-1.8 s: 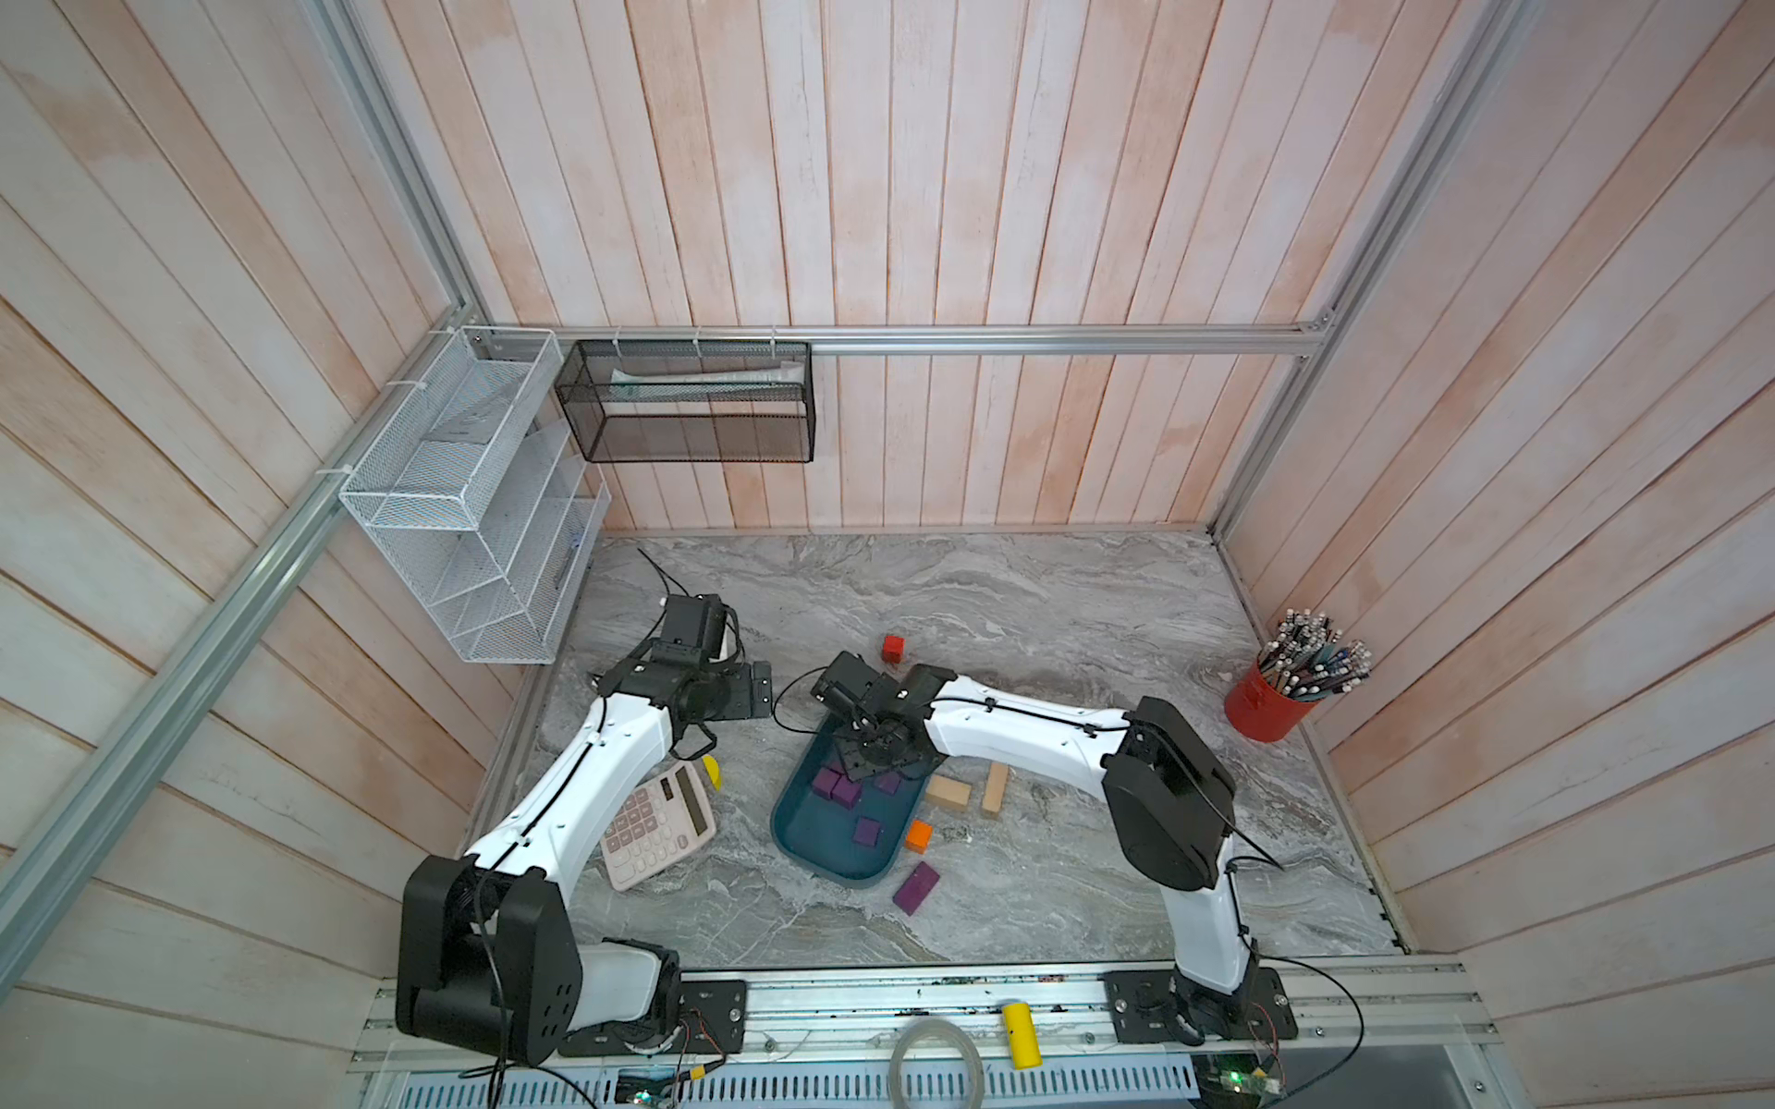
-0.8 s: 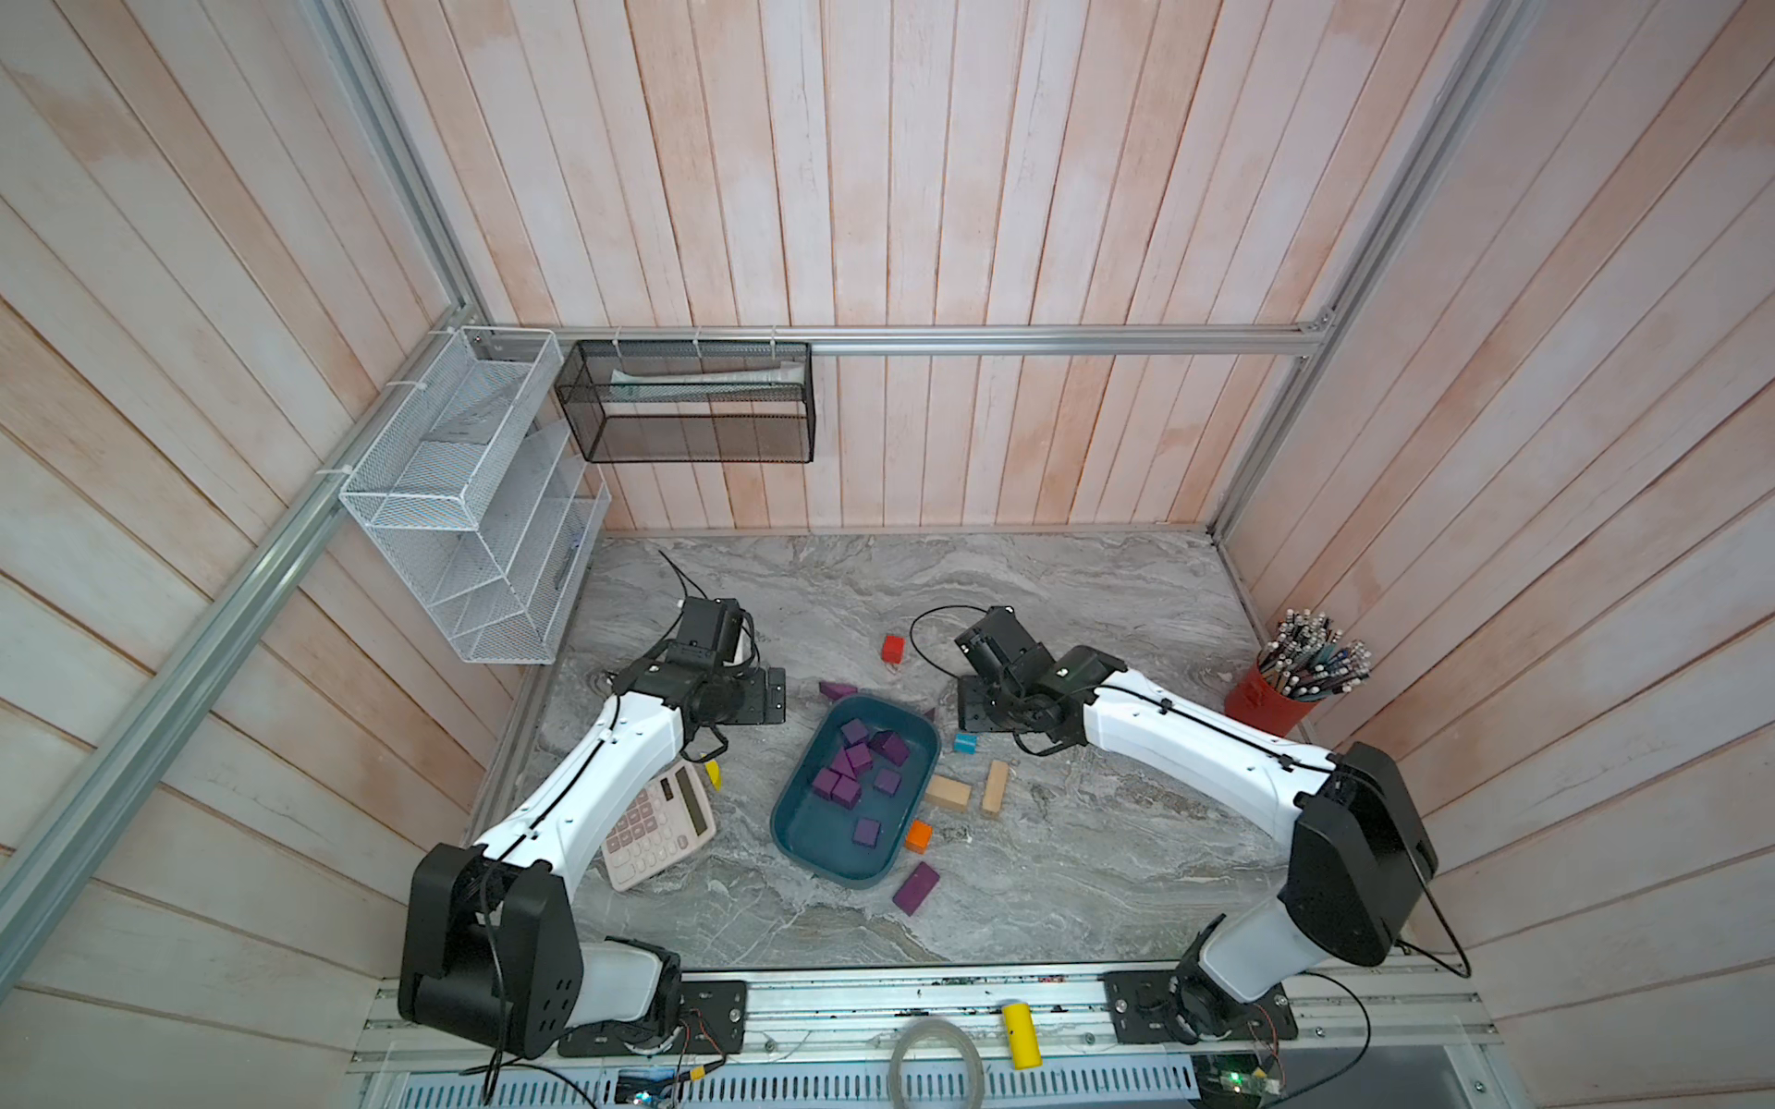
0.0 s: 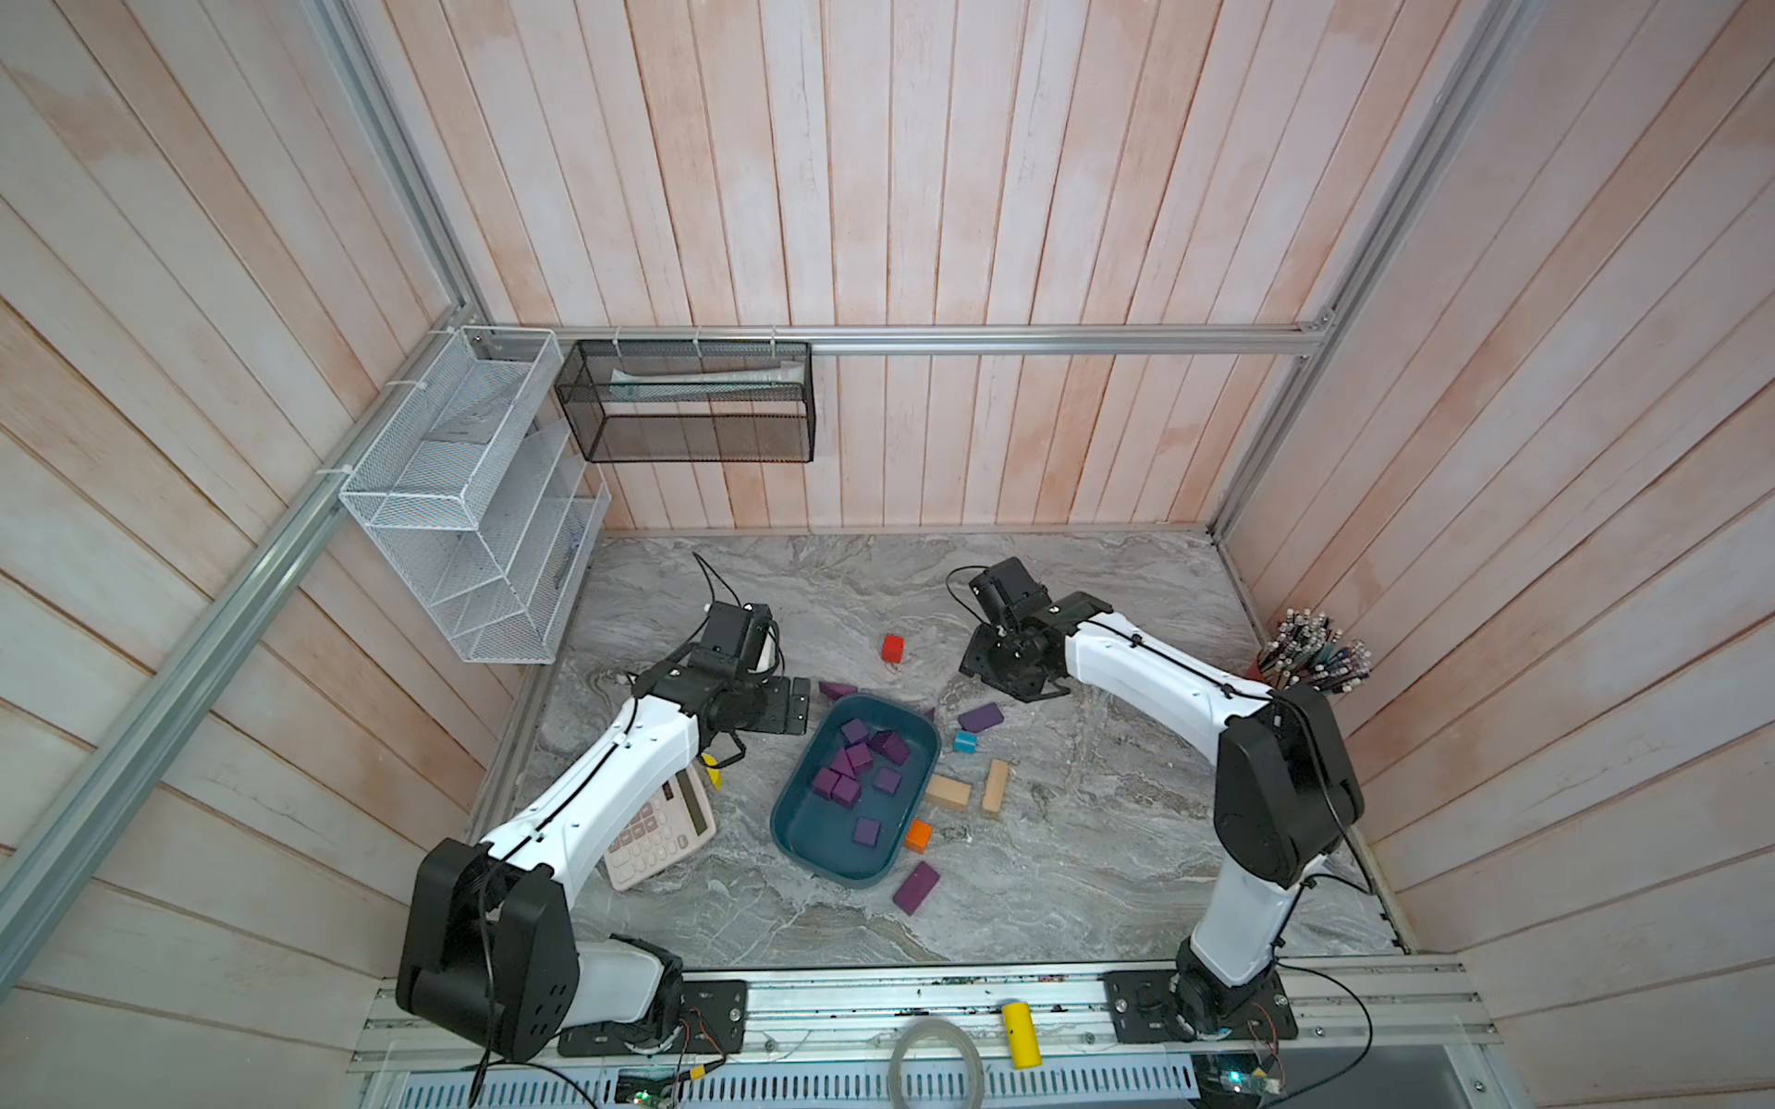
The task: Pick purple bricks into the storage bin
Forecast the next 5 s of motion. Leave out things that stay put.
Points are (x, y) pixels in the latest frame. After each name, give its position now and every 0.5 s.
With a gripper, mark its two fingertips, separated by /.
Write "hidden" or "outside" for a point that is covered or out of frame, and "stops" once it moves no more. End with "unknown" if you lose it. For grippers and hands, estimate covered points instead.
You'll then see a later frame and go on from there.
robot's right gripper: (969, 667)/(1003, 683) (967, 661)/(991, 688) (966, 676)/(987, 704) (969, 689)/(990, 716) (968, 695)/(988, 721) (969, 696)/(987, 721) (971, 696)/(989, 721) (974, 697)/(993, 721) (971, 701)/(991, 728) stops

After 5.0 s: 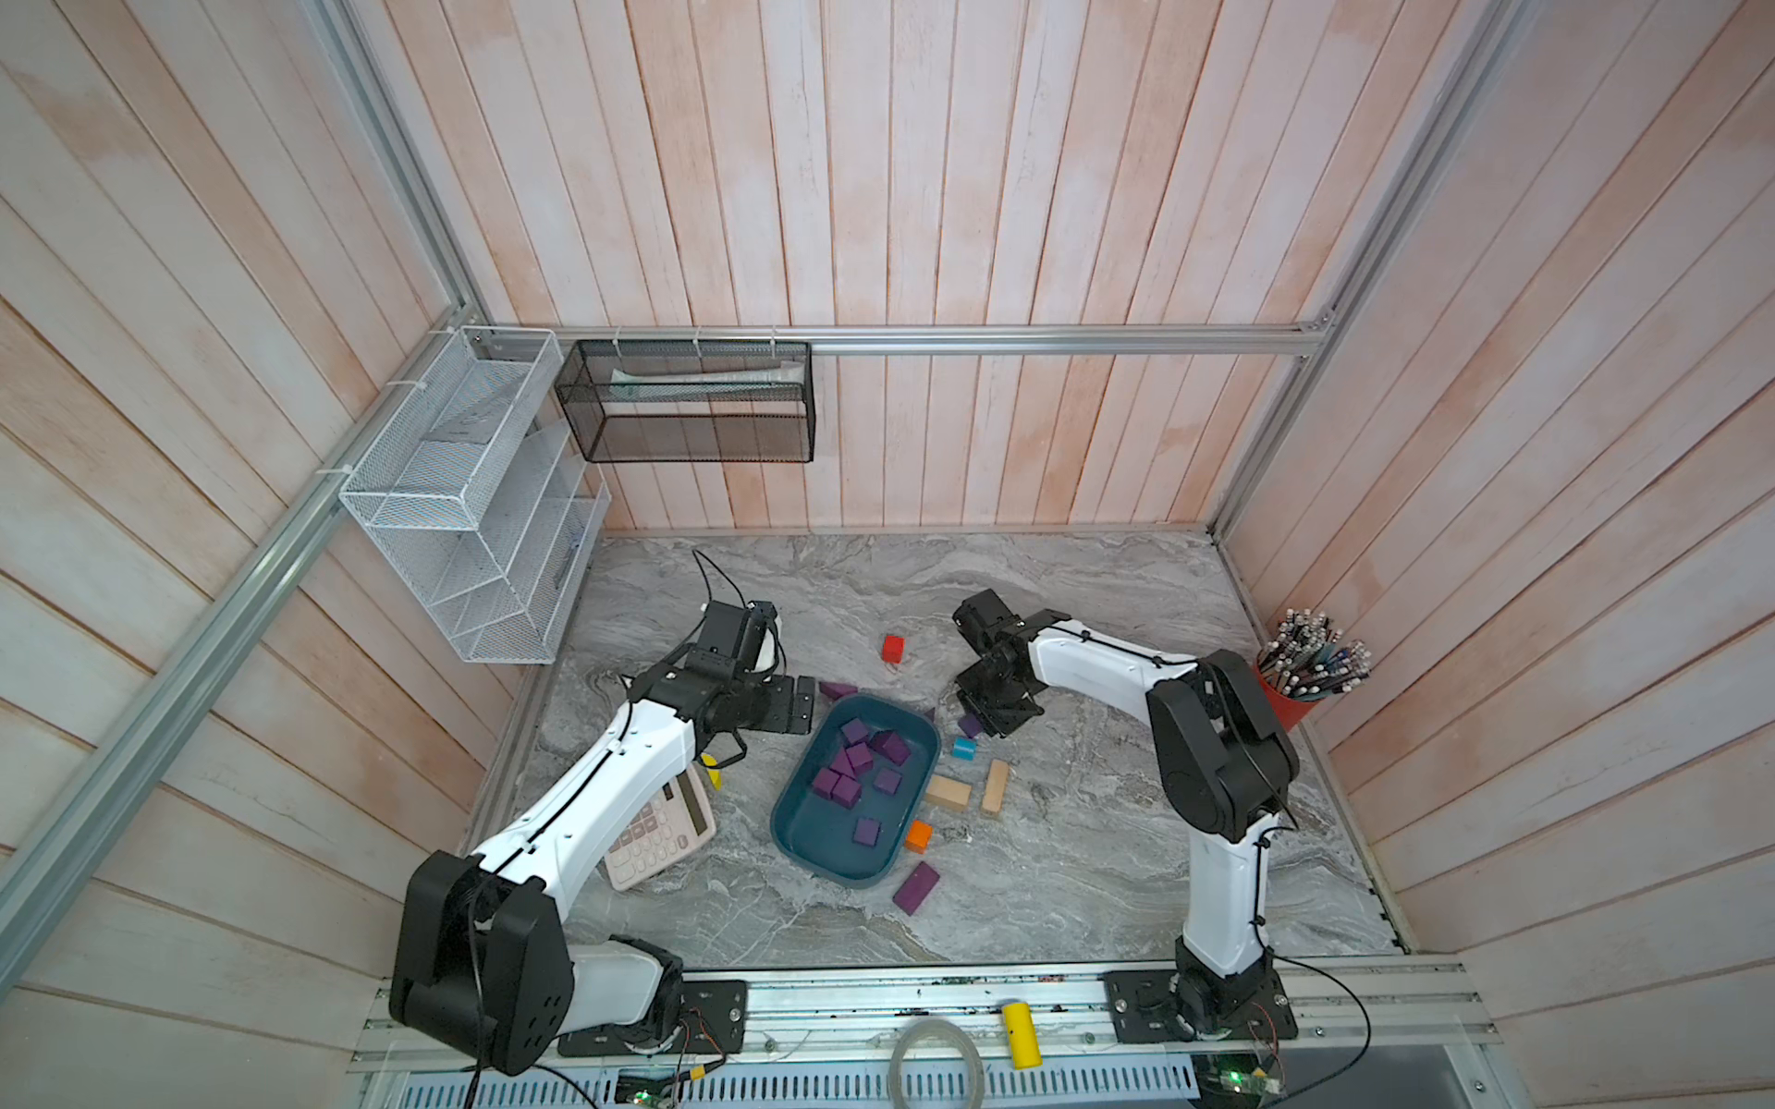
long purple brick: (979, 718) (985, 697) (981, 683) (935, 704) (899, 721) hidden hidden hidden hidden (826, 812) (826, 812)
robot's left gripper: (744, 697)/(811, 704) (745, 697)/(812, 704) (744, 697)/(811, 704) (738, 699)/(806, 706) (710, 702)/(778, 702) (688, 699)/(756, 693) (688, 701)/(757, 694) (689, 702)/(757, 695) (689, 702)/(757, 696) (690, 702)/(759, 696) (712, 699)/(780, 695)
robot's right gripper: (971, 713)/(984, 729) (985, 680)/(999, 694) (978, 667)/(996, 678) (924, 658)/(945, 661) (866, 716)/(886, 710) (829, 768)/(845, 754) (824, 806)/(838, 788) (825, 824)/(836, 805) (821, 826)/(839, 796) (817, 817)/(844, 774) (876, 766)/(915, 729)

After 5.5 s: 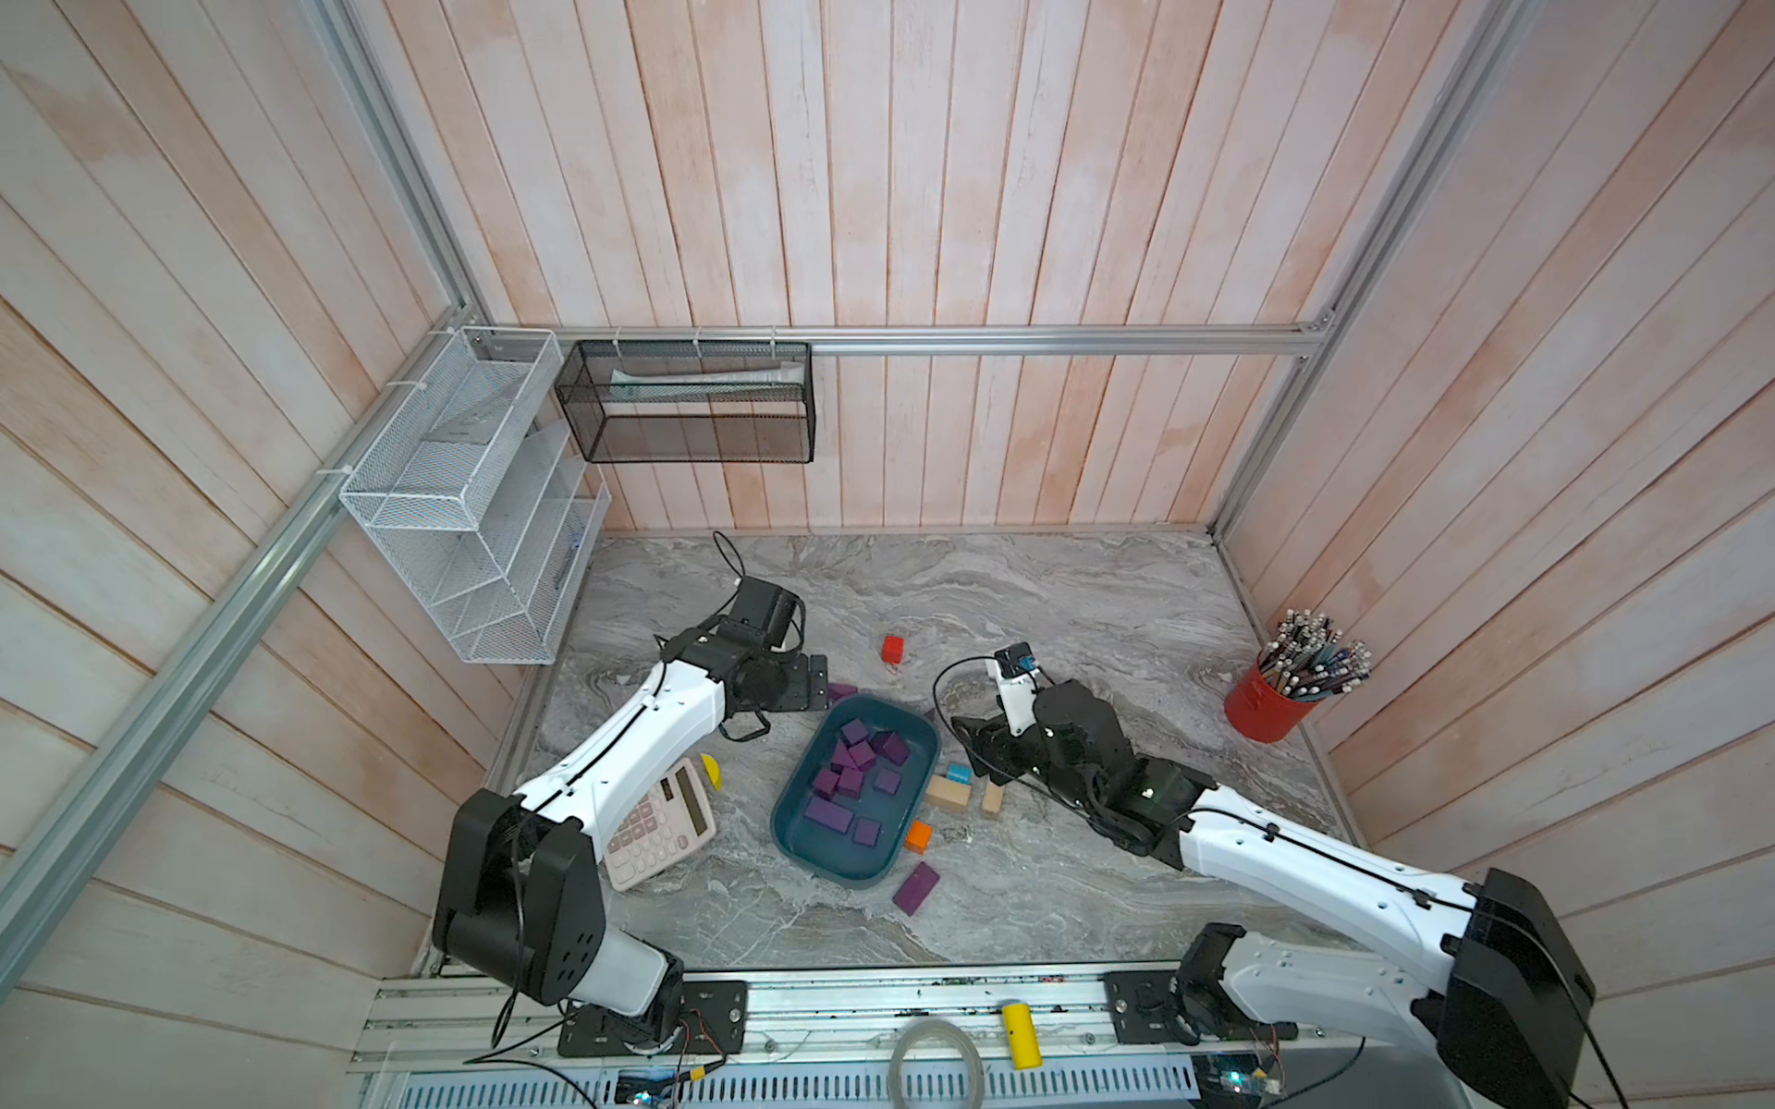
teal storage bin: (854, 790) (854, 790) (854, 790) (858, 784) (856, 772) (821, 749) (786, 726) (767, 713) stops
long purple brick: (826, 812) (826, 812) (826, 812) (832, 811) (833, 806) (808, 789) (783, 773) stops
robot's left gripper: (753, 692)/(820, 688) (757, 734)/(823, 727) (784, 744)/(829, 746) (805, 758)/(815, 760) (812, 756)/(814, 756) (781, 715)/(783, 715) (717, 719)/(719, 718) (714, 721)/(716, 720) (717, 728)/(719, 727) (706, 727)/(726, 715) (683, 689)/(729, 666)
robot's right gripper: (954, 720)/(996, 701) (934, 729)/(970, 709) (957, 719)/(993, 707) (964, 718)/(999, 707) (965, 718)/(999, 708) (964, 714)/(998, 704) (961, 718)/(995, 708) (949, 702)/(982, 692) (935, 692)/(968, 681) (894, 693)/(927, 675) (868, 692)/(897, 664)

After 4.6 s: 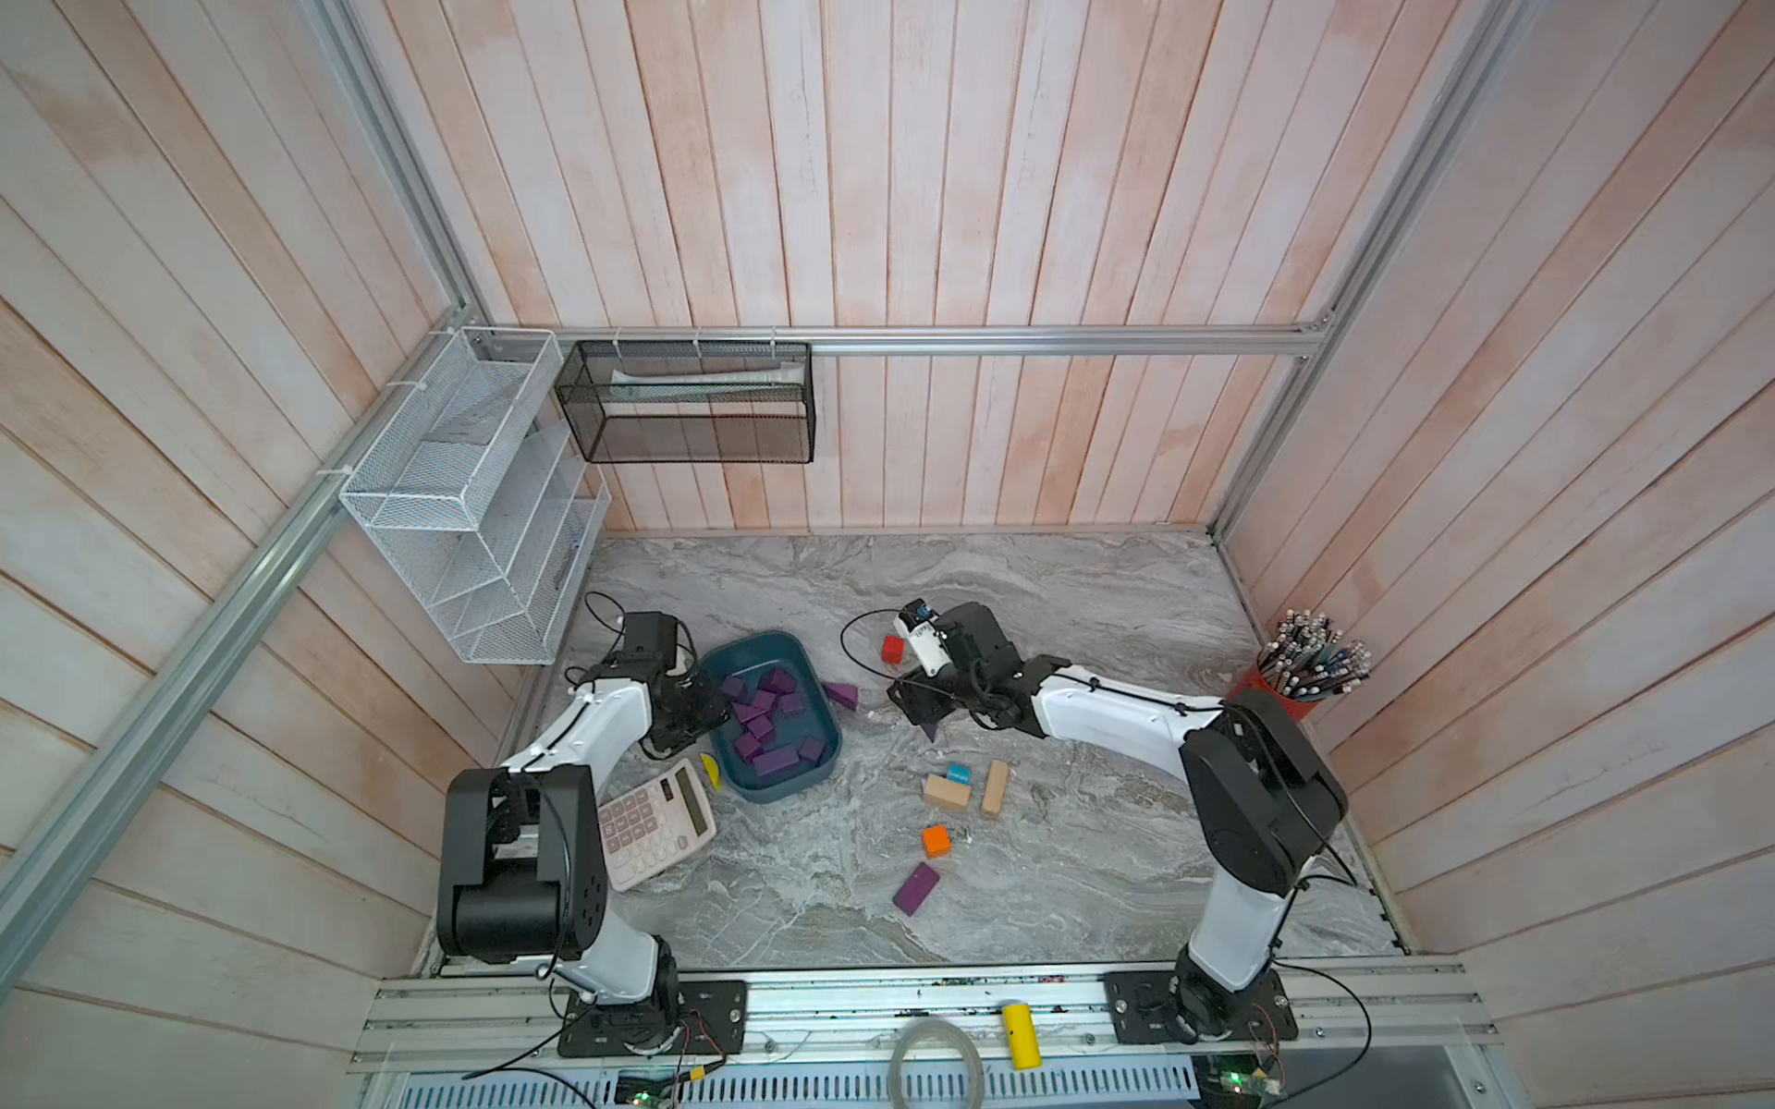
robot's left gripper: (702, 727)/(728, 711) (680, 681)/(730, 659) stops
robot's right gripper: (888, 694)/(921, 674) (867, 694)/(895, 664) (859, 705)/(880, 668) (851, 709)/(870, 674) (837, 699)/(855, 666) (837, 697)/(853, 667) (836, 701)/(847, 677) (839, 697)/(846, 682) (852, 700)/(860, 687) (868, 697)/(877, 684) (870, 668)/(879, 654)

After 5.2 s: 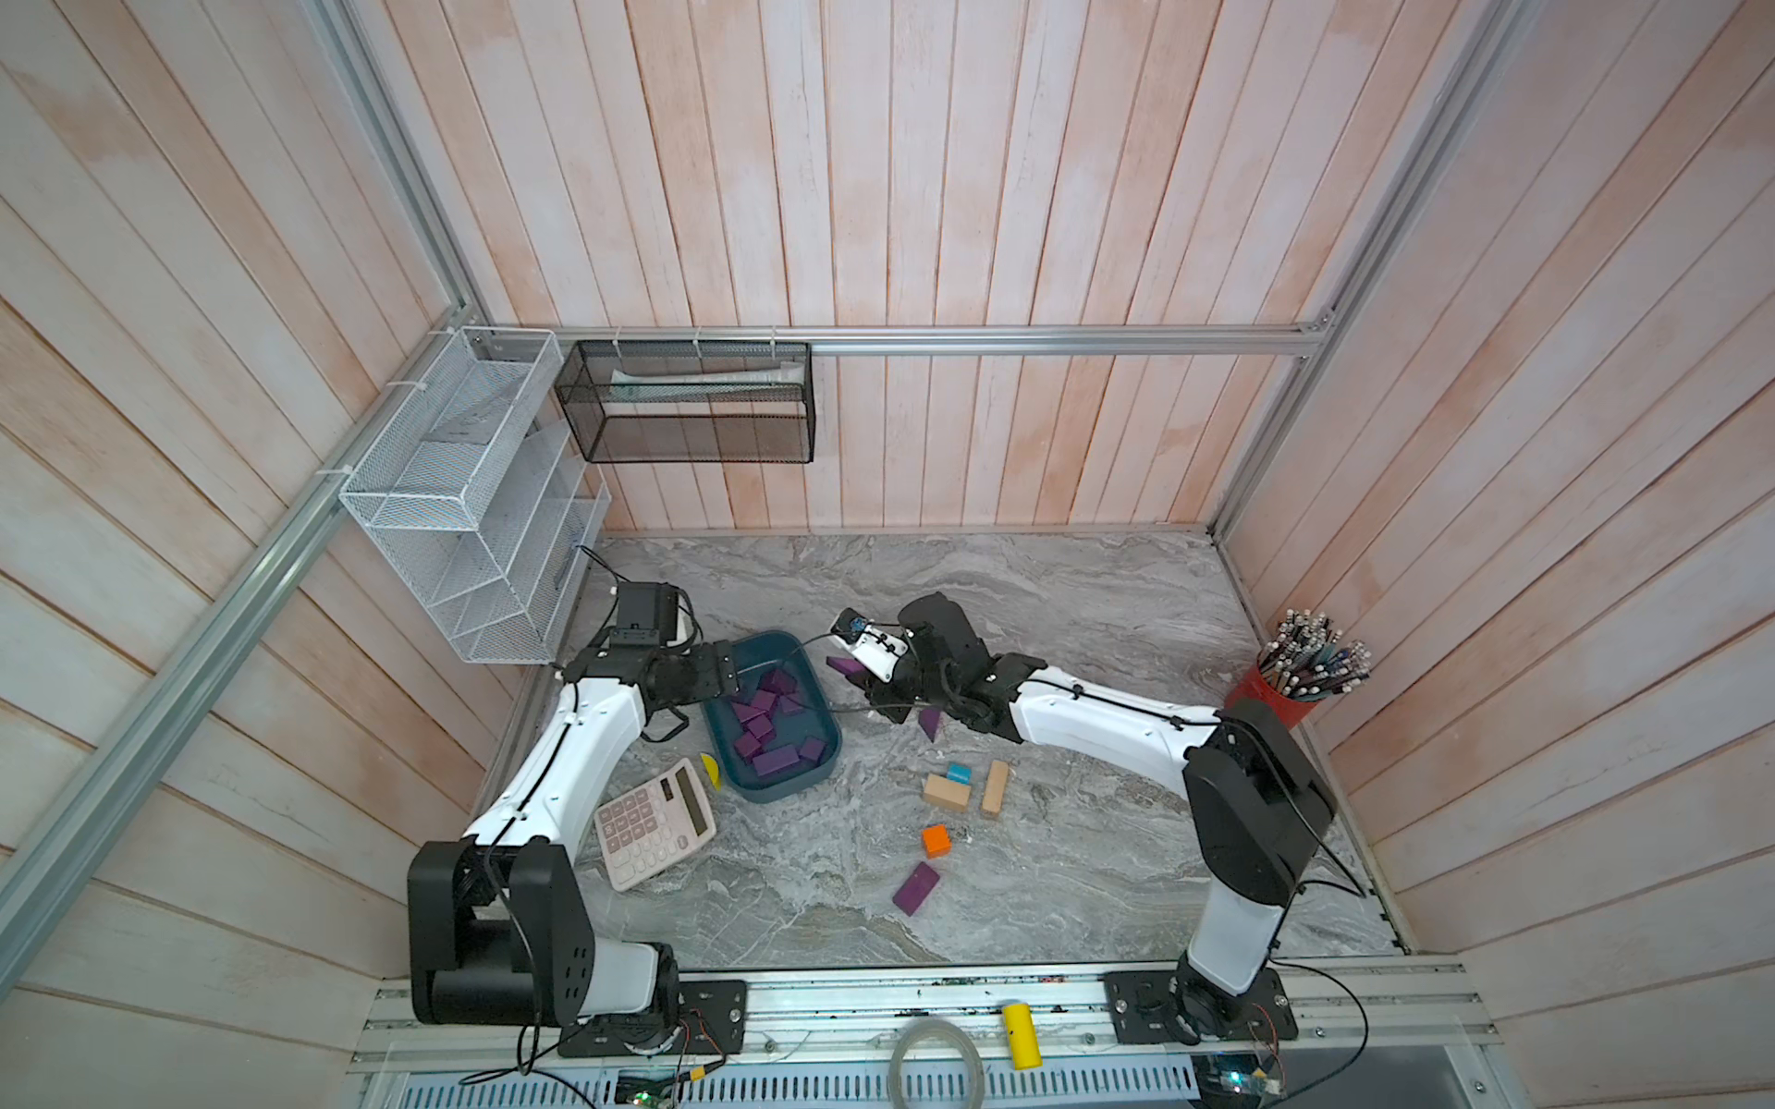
purple wedge brick: (846, 668) (785, 701) (763, 718) (762, 726) (761, 733) (760, 737) (762, 740) (766, 743) (766, 743) (766, 743) hidden
robot's left gripper: (669, 686)/(731, 671) (652, 690)/(715, 674) (652, 692)/(715, 675) (653, 695)/(716, 679) (654, 700)/(717, 683) (653, 701)/(719, 683) (652, 701)/(720, 683) (654, 701)/(721, 683) (690, 682)/(757, 673) (763, 689)/(831, 695) (884, 702)/(945, 718)
robot's right gripper: (847, 678)/(856, 663) (793, 711)/(800, 693) (789, 727)/(794, 708) (786, 735)/(790, 717) (777, 747)/(781, 729) (774, 752)/(781, 725) (775, 756)/(786, 714) (816, 759)/(832, 713) (895, 731)/(925, 698) (990, 682)/(1027, 679) (1053, 684)/(1087, 694)

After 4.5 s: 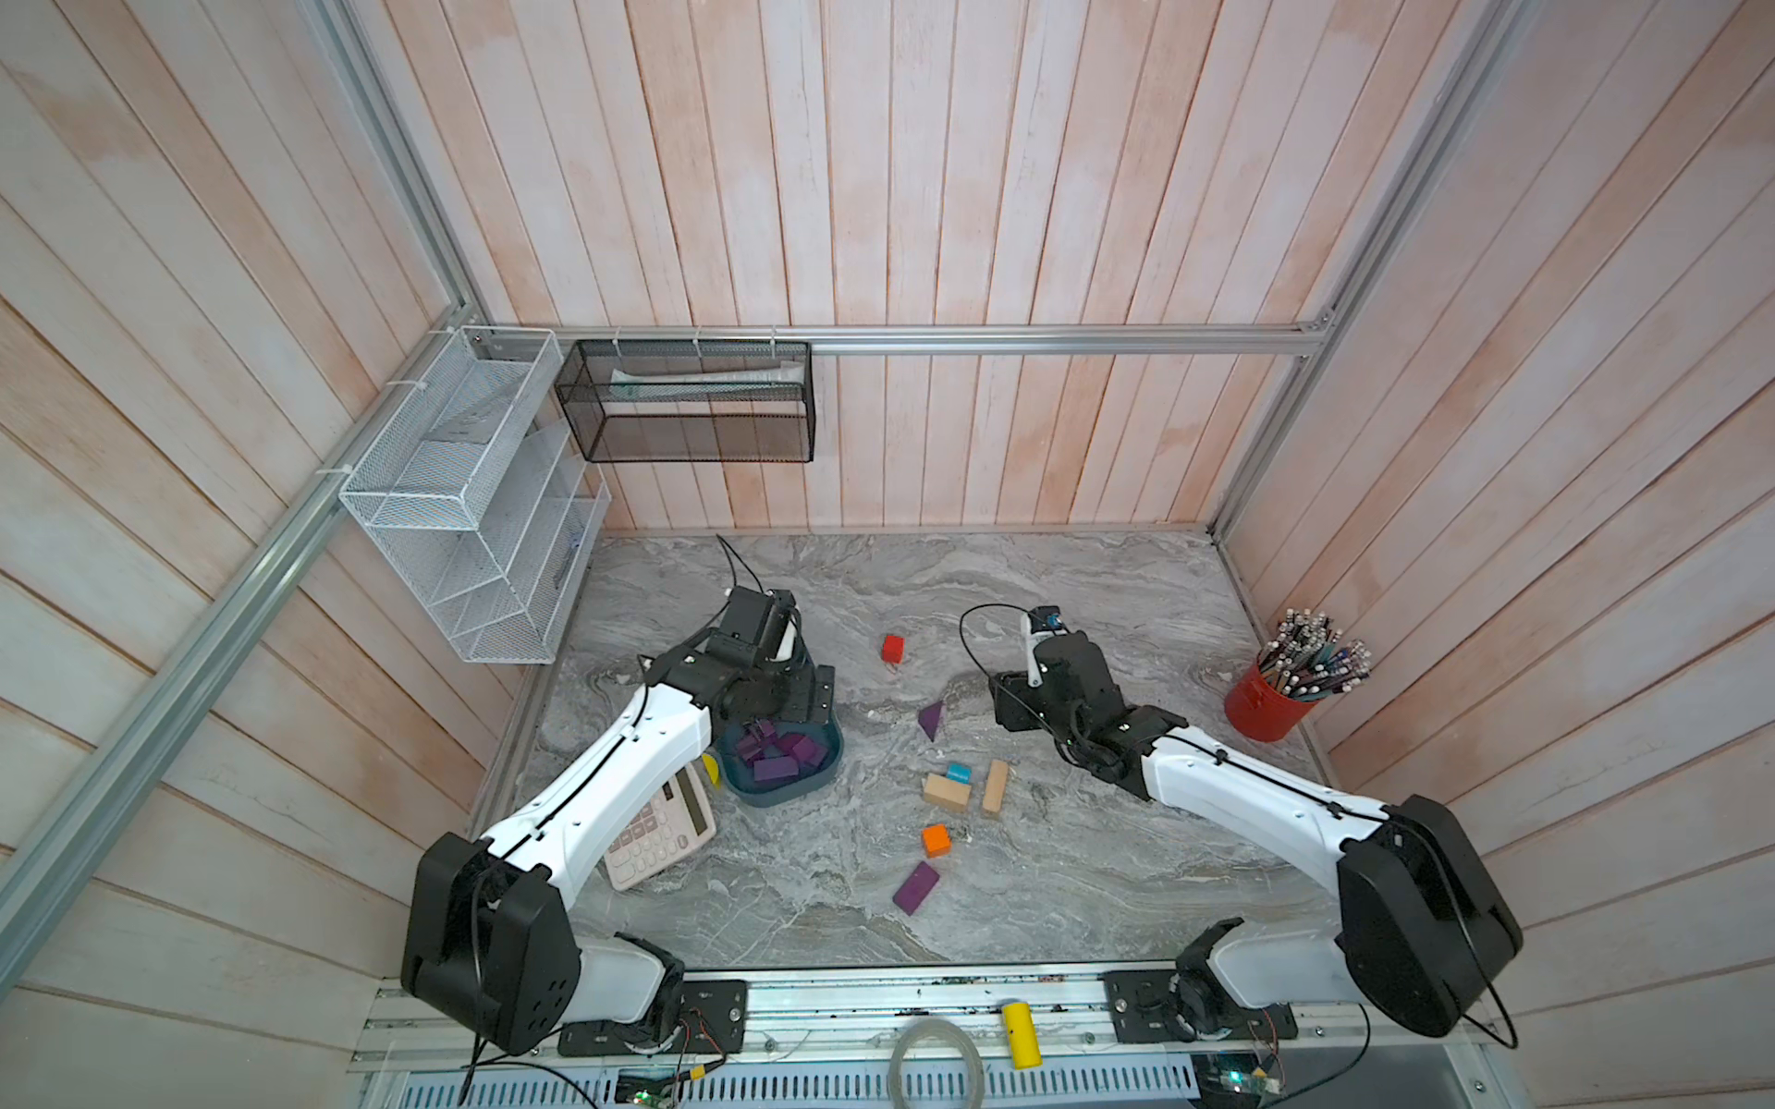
robot's left gripper: (763, 689)/(830, 695) (884, 702)/(945, 718) (915, 714)/(964, 728) (909, 712)/(949, 723) (915, 714)/(944, 721) (921, 715)/(938, 719) (918, 691)/(935, 696) (861, 671)/(880, 674) (772, 711)/(791, 711) (758, 734)/(777, 733) (758, 762)/(776, 762)
robot's right gripper: (989, 682)/(1027, 679) (1053, 684)/(1087, 694) (1068, 691)/(1100, 702) (1055, 694)/(1086, 703) (1045, 695)/(1076, 702) (1045, 695)/(1076, 701) (1049, 690)/(1080, 695) (993, 685)/(1026, 681) (948, 709)/(980, 698) stops

